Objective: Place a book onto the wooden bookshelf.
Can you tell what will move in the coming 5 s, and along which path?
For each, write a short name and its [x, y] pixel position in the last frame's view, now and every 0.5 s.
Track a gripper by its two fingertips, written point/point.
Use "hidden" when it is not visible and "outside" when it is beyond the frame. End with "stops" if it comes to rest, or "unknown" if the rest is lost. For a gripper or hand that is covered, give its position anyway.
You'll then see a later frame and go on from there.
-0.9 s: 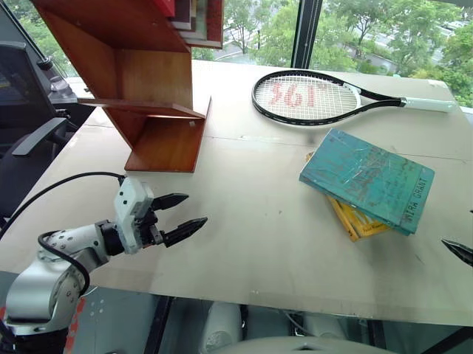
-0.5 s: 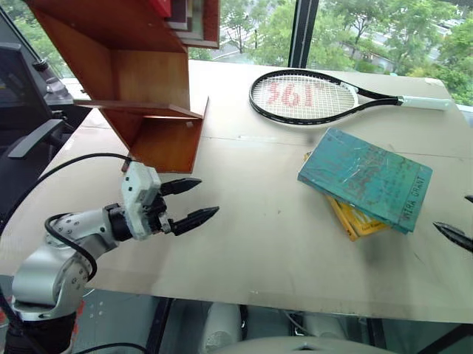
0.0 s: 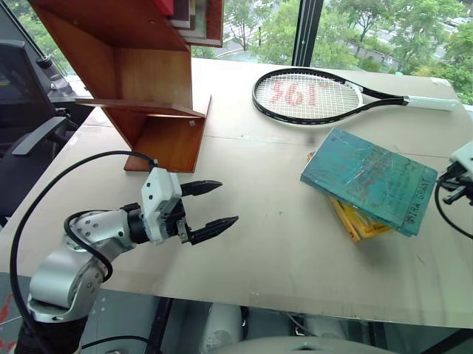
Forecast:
teal book: [369, 178] [357, 178] [346, 177] [339, 177] [339, 177] [341, 177] [343, 178] [325, 174] [284, 169] [244, 128] [247, 82]
left gripper: [222, 184]/[239, 218] [249, 186]/[258, 208] [276, 188]/[277, 199] [301, 177]/[298, 185] [308, 170]/[303, 188] [314, 165]/[308, 184] [313, 174]/[310, 181] [295, 170]/[292, 176] [255, 165]/[253, 171] [219, 136]/[217, 138] [207, 94]/[203, 86]
right gripper: outside outside outside [412, 208]/[387, 243] [426, 207]/[400, 243] [438, 178]/[420, 216] [423, 184]/[408, 221] [417, 182]/[400, 220] [411, 175]/[392, 213] [397, 157]/[378, 196] [385, 142]/[368, 180]

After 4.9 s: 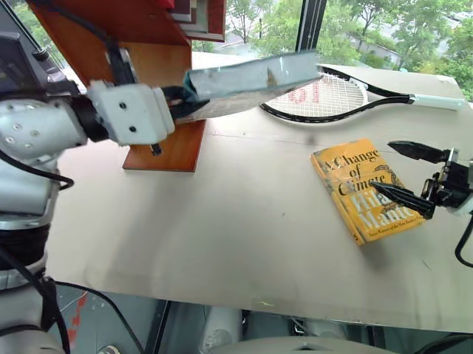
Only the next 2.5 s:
teal book: [249, 87] [238, 60] [154, 90] [144, 91] [134, 92] [126, 93]
left gripper: [210, 100]/[205, 93] [196, 71]/[194, 60] [144, 97]/[144, 87] [171, 124]/[166, 105] [198, 151]/[187, 123] [234, 187]/[217, 157]
right gripper: [387, 144]/[369, 182] [378, 134]/[363, 173] [372, 125]/[356, 164] [374, 115]/[358, 154] [375, 105]/[360, 144] [380, 94]/[365, 133]

